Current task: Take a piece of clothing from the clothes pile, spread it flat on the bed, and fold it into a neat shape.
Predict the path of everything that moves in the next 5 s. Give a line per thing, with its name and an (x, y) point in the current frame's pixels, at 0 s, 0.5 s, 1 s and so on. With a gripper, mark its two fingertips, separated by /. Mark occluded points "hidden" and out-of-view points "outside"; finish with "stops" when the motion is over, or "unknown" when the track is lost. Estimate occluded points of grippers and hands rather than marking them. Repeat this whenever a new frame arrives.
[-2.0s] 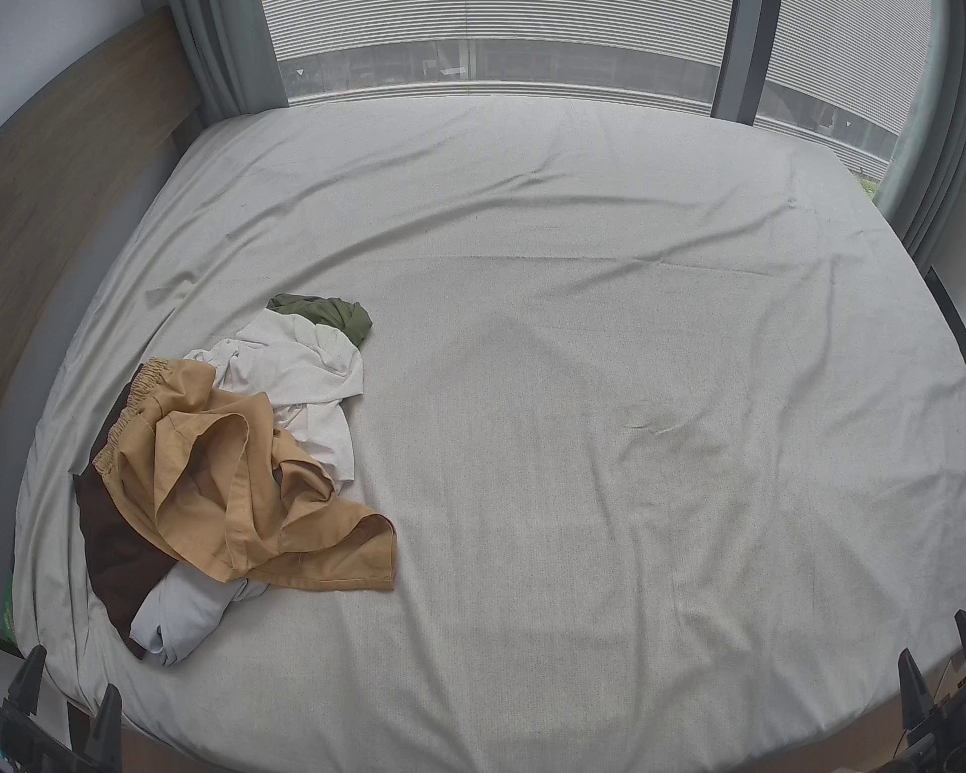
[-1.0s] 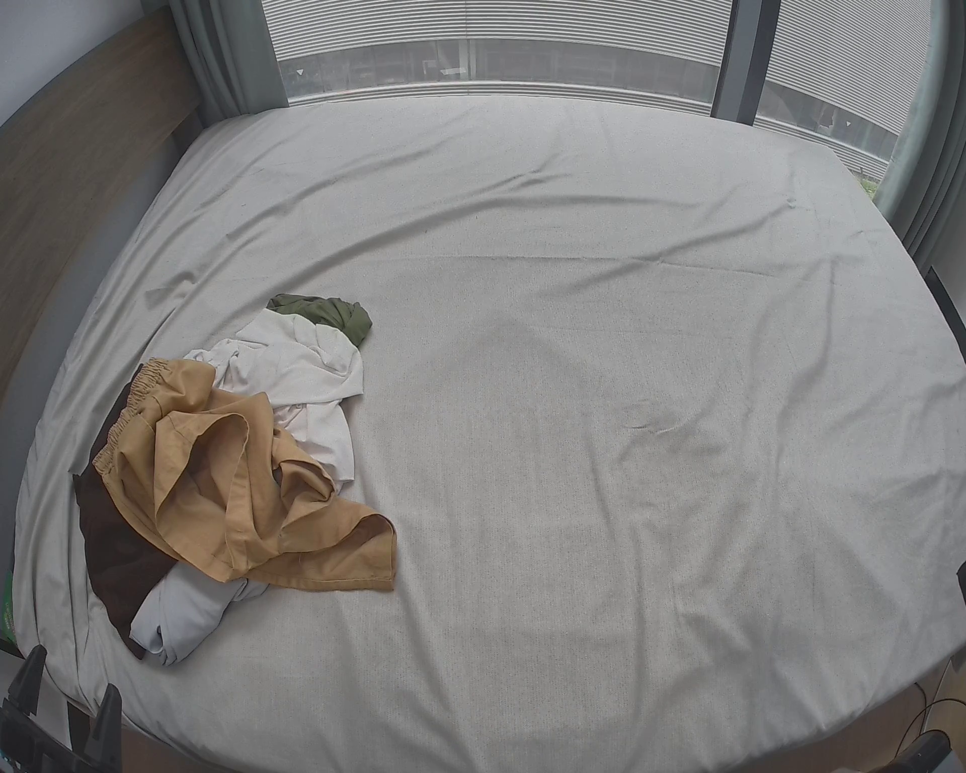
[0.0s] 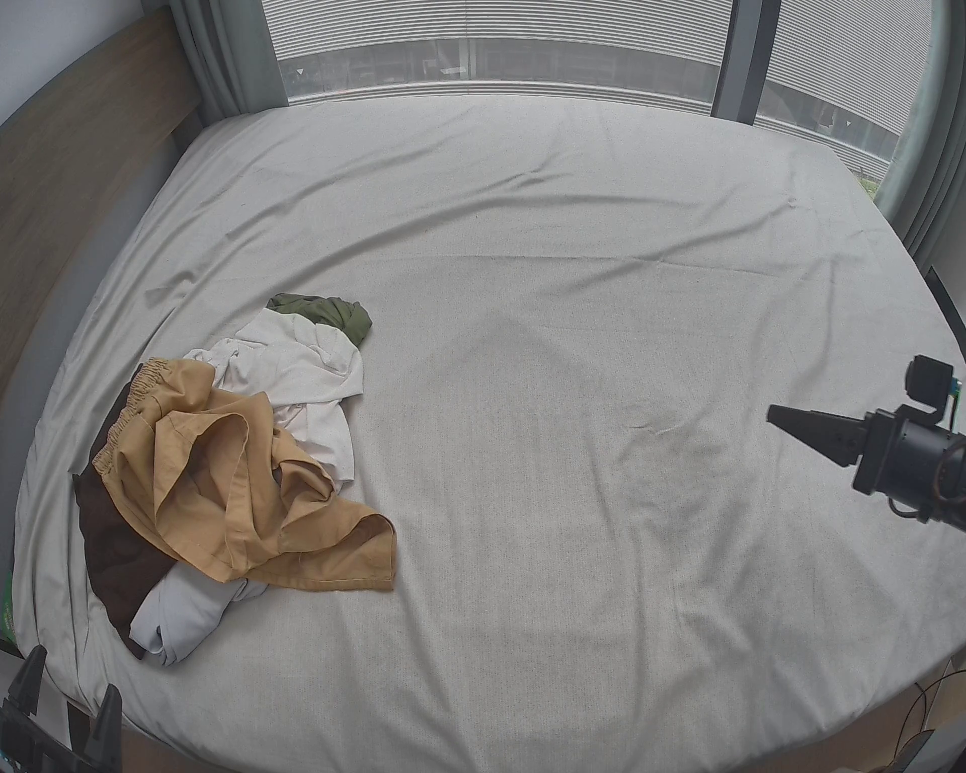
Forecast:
tan drawstring shorts: (232, 486) (232, 486) (232, 486) (232, 486) (232, 486) (232, 486) (232, 486) (232, 486) (232, 486) (242, 497) (274, 506)
robot's right gripper: (762, 403)/(803, 408) (598, 439)/(659, 434) (485, 490)/(555, 476) (405, 533)/(478, 514) (364, 574)/(434, 552) (346, 573)/(414, 553) (323, 580)/(390, 560) (324, 575)/(380, 561) (360, 573)/(364, 572) (394, 589)/(399, 588) (456, 581)/(460, 580)

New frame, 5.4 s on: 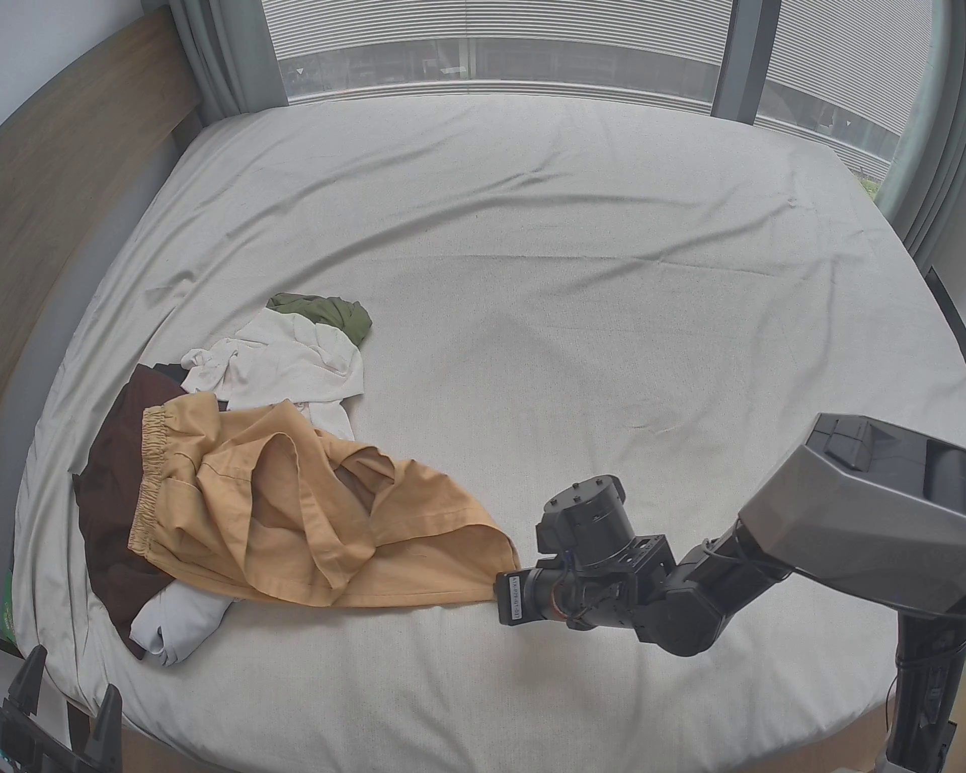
tan drawstring shorts: (300, 513) (341, 527) (394, 542) (433, 553) (456, 561) (466, 565) stops
robot's left gripper: (44, 646)/(112, 686) (44, 646)/(112, 686) (44, 646)/(112, 686) (44, 646)/(112, 686) (44, 646)/(112, 687) (44, 646)/(113, 687) (45, 646)/(114, 688) (47, 647)/(117, 691) outside/(60, 658) (40, 524)/(70, 579) (149, 502)/(177, 534)
robot's right gripper: (502, 580)/(506, 580) (548, 586)/(552, 586) (610, 575)/(614, 575) (650, 587)/(654, 586) (677, 609)/(681, 609) (669, 616)/(700, 612) (657, 574)/(716, 564) (588, 591)/(648, 557) (513, 594)/(578, 553) (504, 601)/(567, 561) (526, 588)/(584, 549)

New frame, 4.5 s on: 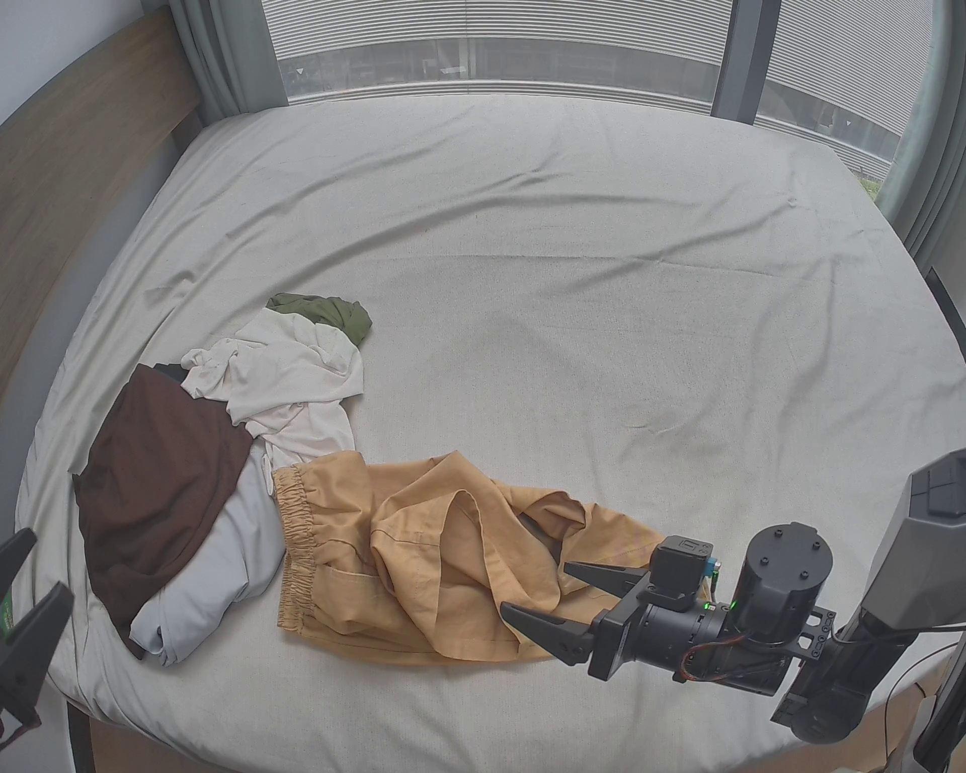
robot's left gripper: (40, 524)/(70, 579) (149, 502)/(177, 534) (185, 495)/(224, 510) (225, 528)/(273, 542) (248, 541)/(295, 552) (269, 524)/(314, 531) (304, 544)/(345, 542) (316, 543)/(357, 541) (328, 548)/(361, 548) (334, 531)/(336, 531) (316, 512)/(318, 513)
robot's right gripper: (504, 601)/(567, 561) (526, 588)/(584, 549) (554, 574)/(608, 536) (559, 570)/(612, 533) (560, 565)/(613, 528) (560, 561)/(613, 525) (559, 560)/(611, 524) (557, 563)/(610, 526) (557, 562)/(610, 525) (556, 567)/(608, 530) (498, 570)/(550, 533)

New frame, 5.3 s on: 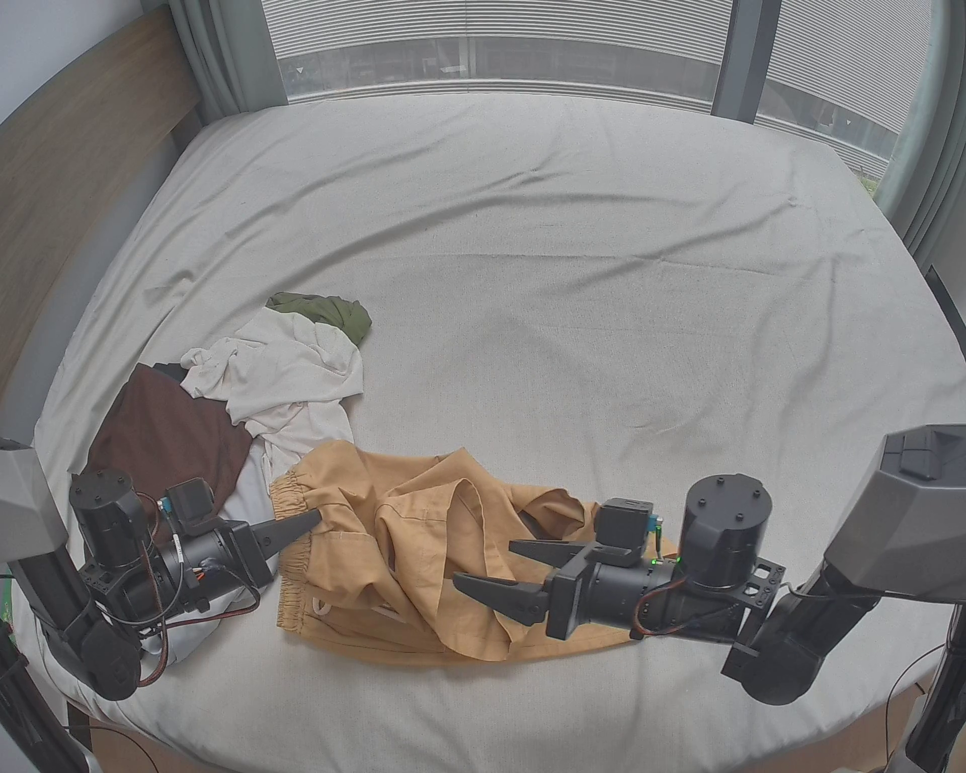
robot's left gripper: (315, 515)/(317, 515) (324, 526)/(326, 526) (323, 526)/(326, 526) (323, 526)/(326, 527) (326, 530)/(328, 530) stops
robot's right gripper: (451, 571)/(507, 540) (416, 543)/(477, 520) (394, 527)/(456, 510) (413, 518)/(423, 515) (464, 517)/(467, 516) (522, 506)/(524, 506) (500, 544)/(506, 543) (471, 540)/(506, 532) (439, 528)/(476, 521) (421, 527)/(460, 522) (443, 524)/(445, 524)

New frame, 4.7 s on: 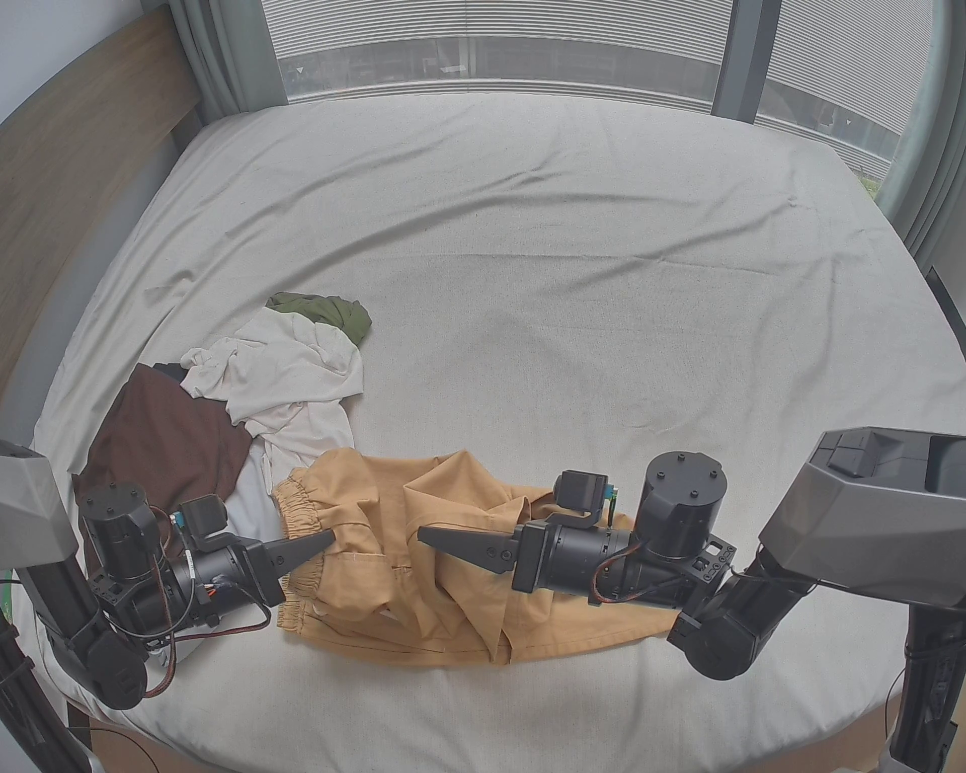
tan drawstring shorts: (468, 563) (468, 563) (475, 556) (481, 551) (481, 548) (483, 543) (483, 531) (483, 523) (483, 517) (483, 513) (483, 510)
robot's left gripper: (329, 534)/(331, 535) (329, 534)/(332, 534) (330, 524)/(332, 525) (327, 508)/(329, 508) (321, 496)/(323, 496) (316, 480)/(318, 480) (305, 450)/(306, 450) (289, 433)/(290, 433) (276, 421)/(277, 420) (266, 413)/(268, 412) (257, 404)/(258, 403)
robot's right gripper: (422, 527)/(457, 522) (448, 518)/(450, 518) (529, 483)/(530, 483) (612, 466)/(613, 466) (618, 464)/(619, 464) (632, 447)/(633, 447) (656, 422)/(657, 422) (680, 401)/(681, 402) (694, 392)/(695, 392) (703, 391)/(704, 391) (708, 384)/(709, 385)

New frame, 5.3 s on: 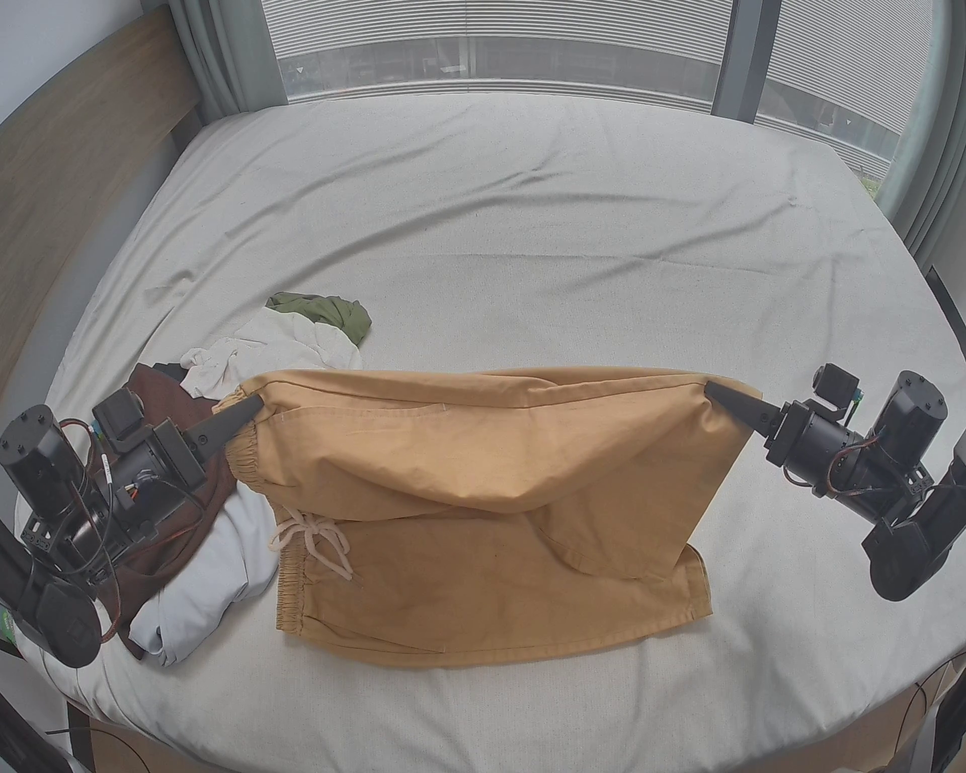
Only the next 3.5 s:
tan drawstring shorts: (483, 507) (485, 503) (486, 499) (488, 495) (488, 494) (487, 489) (487, 483) (486, 480)
robot's left gripper: (255, 399)/(256, 398) (246, 388)/(247, 387) (242, 395)/(243, 394) (242, 396)/(243, 395) (243, 396)/(244, 394) (242, 380)/(243, 379) (255, 385)/(256, 384) (260, 356)/(261, 354)
robot's right gripper: (711, 380)/(712, 381) (714, 366)/(715, 366) (726, 351)/(727, 351) (729, 346)/(730, 346) (730, 348)/(731, 349) (711, 331)/(712, 331) (715, 313)/(716, 314) (703, 312)/(704, 312)

